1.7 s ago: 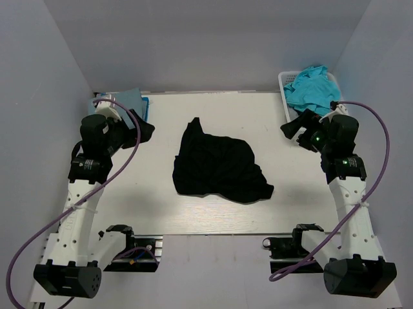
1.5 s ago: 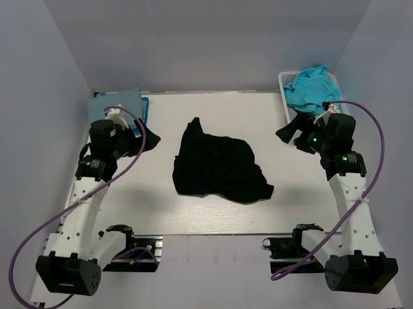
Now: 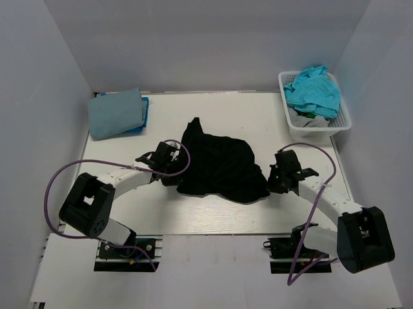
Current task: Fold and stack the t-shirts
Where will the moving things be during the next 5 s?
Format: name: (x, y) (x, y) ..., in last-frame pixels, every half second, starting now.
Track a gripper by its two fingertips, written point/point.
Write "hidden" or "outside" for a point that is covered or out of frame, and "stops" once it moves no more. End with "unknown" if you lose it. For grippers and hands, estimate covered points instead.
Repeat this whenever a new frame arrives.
black t-shirt: (217, 166) (212, 155) (206, 144) (199, 144) (193, 160) (196, 162) (199, 162) (199, 162) (199, 162) (199, 162) (204, 156)
robot's left gripper: (181, 183)/(181, 183) (158, 121)/(158, 121) (107, 100)/(107, 100) (85, 104)/(85, 104) (143, 100)/(143, 100) (156, 118)/(173, 113) (143, 132)/(163, 124) (134, 188)/(152, 176) (139, 194)/(155, 181) (142, 189)/(153, 180) (148, 175)/(148, 175)
robot's right gripper: (267, 189)/(267, 189) (296, 128)/(296, 128) (363, 103)/(363, 103) (402, 108)/(402, 108) (325, 106)/(325, 106) (282, 108)/(283, 108) (267, 116)/(288, 119) (231, 190)/(247, 187) (214, 203)/(229, 198) (216, 200)/(220, 198) (232, 185)/(232, 185)

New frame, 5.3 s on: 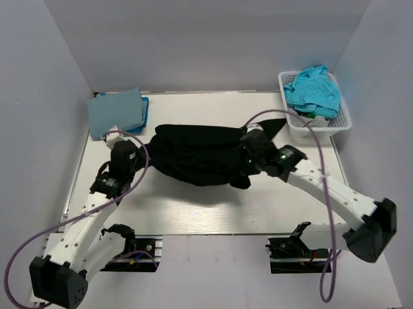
black t-shirt: (206, 153) (198, 140) (209, 135) (204, 149) (207, 158) (213, 158) (212, 157) (212, 157) (213, 154) (212, 150) (212, 150)
robot's left gripper: (145, 152)/(145, 152) (133, 92)/(133, 92) (112, 76)/(112, 76) (99, 84)/(99, 84) (162, 79)/(162, 79) (155, 115)/(172, 108) (152, 126)/(170, 119) (158, 160)/(176, 153) (159, 183)/(175, 173) (161, 177)/(178, 167) (157, 224)/(175, 216)
robot's right gripper: (241, 169)/(241, 169) (271, 104)/(271, 104) (323, 89)/(323, 89) (350, 81)/(350, 81) (268, 64)/(268, 64) (232, 98)/(249, 95) (235, 126)/(253, 124) (239, 196)/(256, 196) (245, 170)/(263, 173) (254, 126)/(272, 129) (265, 168)/(284, 175)

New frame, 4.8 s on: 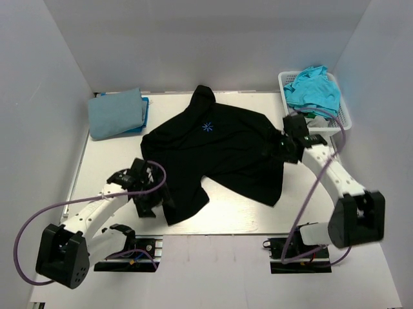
black t-shirt: (212, 150) (212, 150) (212, 150) (215, 142) (217, 131) (212, 124) (208, 139) (203, 158) (206, 159) stops
robot's left gripper: (156, 215)/(175, 205) (161, 231)/(178, 225) (176, 218)/(176, 218) (181, 196)/(181, 196) (160, 113)/(160, 113) (80, 60)/(80, 60) (13, 50)/(13, 50) outside (153, 52)/(153, 52) (152, 82)/(160, 80) (152, 82)/(172, 79)
robot's right gripper: (262, 154)/(282, 159) (267, 180)/(285, 188) (267, 200)/(285, 210) (267, 200)/(267, 200) (298, 132)/(298, 132) (352, 85)/(352, 85) outside outside (299, 114)/(299, 114) (272, 101)/(276, 102) (265, 106)/(284, 111)

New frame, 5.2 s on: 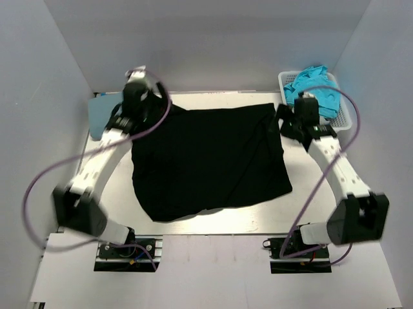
black t-shirt: (208, 160) (208, 160) (209, 159) (211, 159) (213, 160) (213, 160) (213, 160) (213, 159) (216, 154) (218, 150) (218, 149)
robot's left gripper: (149, 105)/(170, 101) (153, 157)/(172, 150) (152, 165)/(170, 157) (148, 162)/(166, 155) (147, 153)/(165, 145) (142, 180)/(161, 170) (125, 179)/(145, 166) (122, 179)/(142, 165) (121, 176)/(141, 162) (134, 158)/(154, 149) (151, 160)/(170, 155)
robot's right gripper: (271, 128)/(291, 134) (283, 180)/(297, 187) (288, 187)/(288, 187) (304, 183)/(304, 183) (298, 173)/(309, 181) (244, 176)/(261, 173) (177, 220)/(182, 199) (170, 216)/(172, 200) (171, 185)/(171, 185) (177, 147)/(181, 144) (202, 141)/(219, 135)

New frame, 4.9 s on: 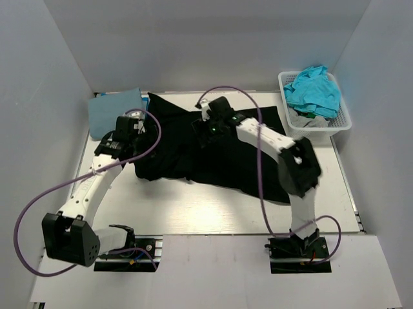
black t-shirt: (218, 149) (218, 149) (218, 149) (217, 151) (210, 164) (208, 167) (209, 166) (209, 154) (210, 148) stops
robot's left gripper: (145, 156)/(165, 151) (169, 172)/(186, 167) (184, 166)/(187, 165) (181, 173)/(181, 173) (159, 242)/(173, 234) (156, 175)/(178, 168) (157, 147)/(175, 141) (165, 122)/(183, 120) (164, 116)/(183, 113) (149, 183)/(169, 175) (154, 233)/(176, 228)
robot's right gripper: (196, 144)/(210, 136) (247, 156)/(266, 158) (262, 150)/(281, 155) (263, 153)/(282, 158) (263, 163)/(282, 168) (261, 154)/(280, 159) (256, 148)/(274, 151) (257, 133)/(274, 137) (256, 120)/(275, 121) (272, 157)/(291, 164) (277, 164)/(296, 173)

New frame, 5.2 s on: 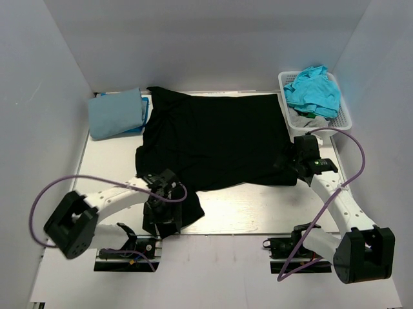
black t-shirt: (210, 148) (210, 148) (210, 148) (210, 148) (211, 151) (214, 156) (214, 148) (214, 142) stops
robot's left gripper: (157, 235)/(180, 232) (160, 230)/(173, 228) (171, 226)/(171, 226) (172, 223)/(172, 223) (166, 240)/(166, 240) (177, 214)/(177, 214) (173, 160)/(173, 160) (167, 134)/(167, 134) (149, 121)/(168, 115) (152, 151)/(170, 144) (155, 166)/(172, 158)
robot's right gripper: (278, 164)/(297, 174) (279, 169)/(297, 179) (282, 179)/(297, 189) (289, 182)/(291, 184) (298, 192)/(298, 192) (295, 197)/(295, 197) (294, 168)/(294, 168) (292, 145)/(292, 145) (280, 134)/(296, 140) (264, 150)/(282, 155) (262, 146)/(280, 151)

